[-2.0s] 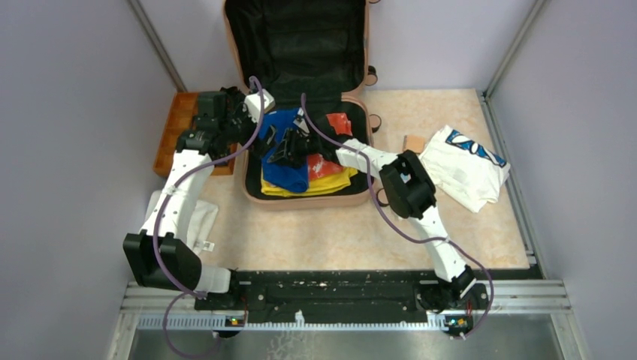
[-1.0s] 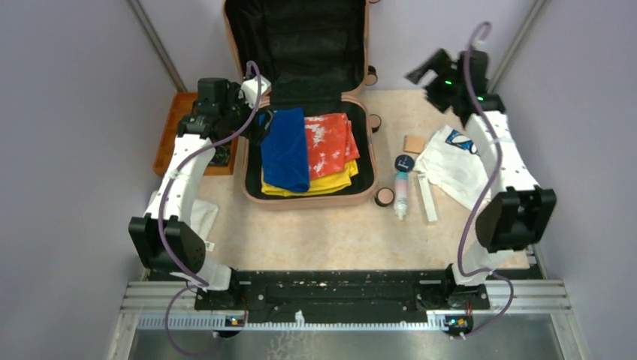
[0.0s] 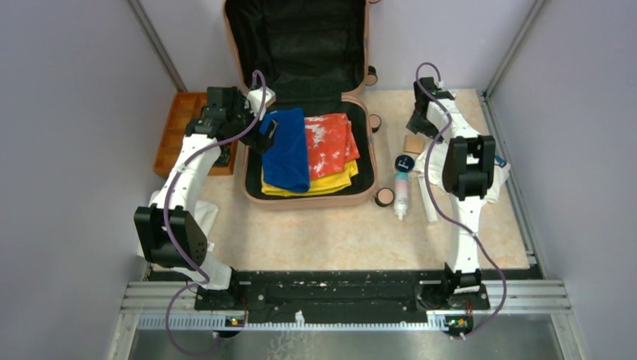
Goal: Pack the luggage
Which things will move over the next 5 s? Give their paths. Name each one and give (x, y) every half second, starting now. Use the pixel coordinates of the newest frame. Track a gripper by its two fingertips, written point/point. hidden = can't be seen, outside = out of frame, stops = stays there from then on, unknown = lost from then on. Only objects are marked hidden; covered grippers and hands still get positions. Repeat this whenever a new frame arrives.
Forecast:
white shirt with blue print: (465, 167) (465, 167) (465, 167) (463, 168) (462, 165) (430, 136) (373, 111) (322, 114) (329, 101) (350, 83) (352, 106)
robot's left gripper: (253, 127)/(274, 143) (253, 129)/(274, 144) (253, 128)/(274, 144) (253, 128)/(274, 144) (254, 126)/(274, 142) (255, 123)/(276, 139) (254, 123)/(275, 138) (237, 115)/(261, 128) (237, 116)/(262, 129) (241, 119)/(265, 131) (242, 120)/(265, 133)
robot's right gripper: (419, 134)/(439, 143) (429, 140)/(448, 150) (433, 144)/(446, 149) (441, 148)/(442, 148) (449, 141)/(449, 141) (433, 107)/(434, 107) (371, 68)/(372, 68) (304, 108)/(305, 108) (323, 78)/(323, 78) (347, 46)/(347, 46) (358, 70)/(359, 70)

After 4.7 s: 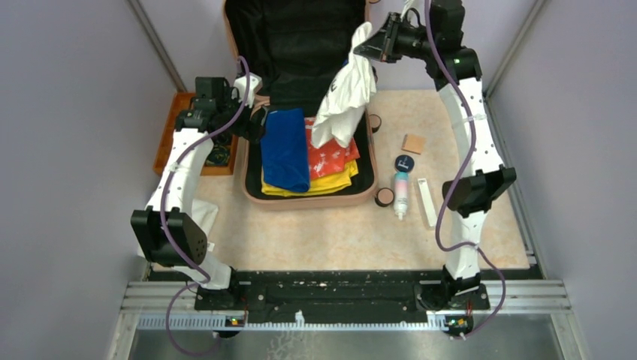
white shirt with blue print: (344, 93) (357, 114) (344, 143) (330, 152) (325, 155) (326, 154) (326, 150) (324, 146) (326, 144) stops
robot's left gripper: (242, 120)/(265, 133) (242, 120)/(265, 133) (242, 120)/(265, 132) (241, 119)/(265, 132) (242, 120)/(266, 133) (242, 121)/(266, 134) (249, 123)/(272, 137) (269, 125)/(289, 142) (282, 127)/(301, 145) (279, 125)/(299, 140) (277, 121)/(296, 137)
robot's right gripper: (356, 50)/(356, 50) (356, 81)/(357, 81) (349, 107)/(349, 107) (332, 119)/(332, 120) (328, 125)/(329, 125) (335, 117)/(336, 117) (317, 103)/(323, 109) (305, 89)/(320, 106) (308, 67)/(315, 87) (333, 86)/(350, 101) (353, 123)/(372, 133)

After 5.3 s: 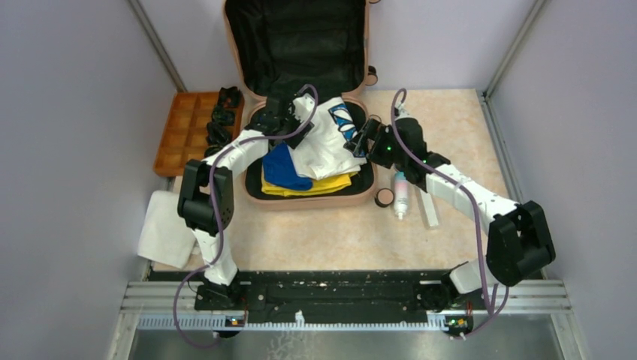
robot's left gripper: (276, 120)/(296, 137) (275, 119)/(293, 136) (274, 119)/(293, 136) (275, 118)/(293, 135) (275, 115)/(294, 133) (274, 91)/(294, 109) (274, 121)/(294, 138) (274, 124)/(293, 140) (275, 122)/(295, 138) (272, 101)/(292, 118) (268, 110)/(288, 126)
robot's right gripper: (346, 145)/(367, 154) (345, 151)/(368, 160) (337, 148)/(357, 156) (352, 153)/(354, 154) (352, 175)/(354, 176) (343, 154)/(363, 162) (342, 155)/(364, 165) (346, 159)/(353, 162) (346, 171)/(352, 174) (363, 149)/(376, 157) (328, 127)/(333, 131)

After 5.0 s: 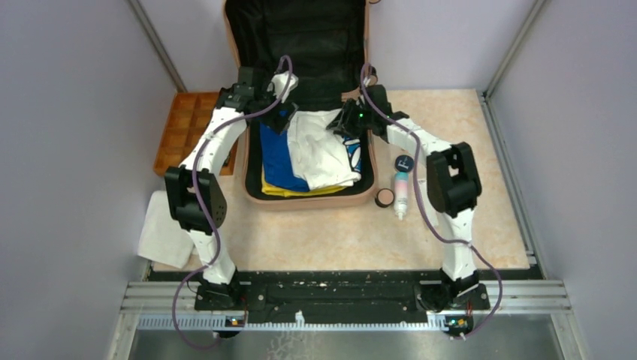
pink and teal spray bottle: (401, 195) (401, 195) (401, 195) (402, 195) (403, 194) (392, 188) (323, 161) (271, 145) (259, 158) stops
robot's left gripper: (268, 111)/(288, 127) (258, 137)/(278, 152) (254, 100)/(277, 115) (257, 125)/(278, 139) (256, 124)/(277, 137) (253, 123)/(274, 136) (237, 125)/(260, 136) (212, 126)/(237, 135) (215, 130)/(240, 138) (216, 132)/(241, 140) (233, 143)/(252, 150)
robot's right gripper: (327, 128)/(333, 132) (324, 116)/(339, 126) (394, 127)/(417, 140) (403, 173)/(424, 181) (399, 187)/(415, 191) (400, 188)/(412, 191) (360, 133)/(373, 135) (261, 154)/(273, 153) (251, 153)/(262, 153) (241, 144)/(265, 147) (272, 109)/(299, 113)

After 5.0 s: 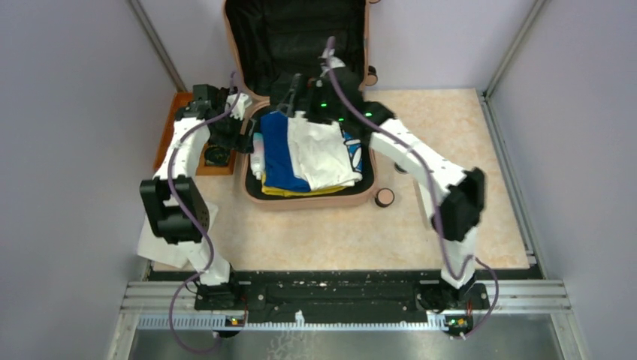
round dark blue jar: (404, 163) (404, 163) (404, 163) (404, 163) (399, 161) (369, 151) (296, 169) (258, 183) stops
robot's left gripper: (234, 144)/(253, 151) (248, 146)/(265, 153) (244, 120)/(266, 130) (244, 124)/(266, 134) (243, 124)/(265, 134) (239, 124)/(261, 134) (235, 124)/(258, 134) (231, 129)/(254, 137) stops
robot's right gripper: (279, 108)/(305, 113) (376, 176)/(404, 183) (393, 148)/(419, 156) (395, 161)/(418, 167) (398, 160)/(415, 165) (373, 144)/(392, 146) (280, 168)/(298, 162) (250, 186)/(266, 178) (248, 180)/(265, 172) (243, 180)/(266, 169) (241, 155)/(267, 147)

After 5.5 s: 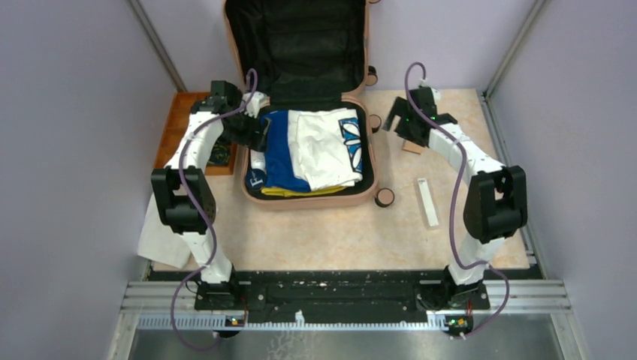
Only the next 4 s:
robot's left gripper: (246, 142)/(267, 151) (249, 140)/(270, 148) (254, 119)/(275, 129) (250, 126)/(271, 137) (242, 146)/(261, 160) (244, 164)/(262, 178) (243, 148)/(262, 162) (236, 160)/(254, 178) (242, 180)/(256, 199)
robot's right gripper: (385, 128)/(409, 138) (397, 132)/(421, 142) (402, 134)/(425, 143) (405, 141)/(425, 148) (411, 141)/(422, 145) (402, 131)/(424, 138) (401, 138)/(425, 144) stops

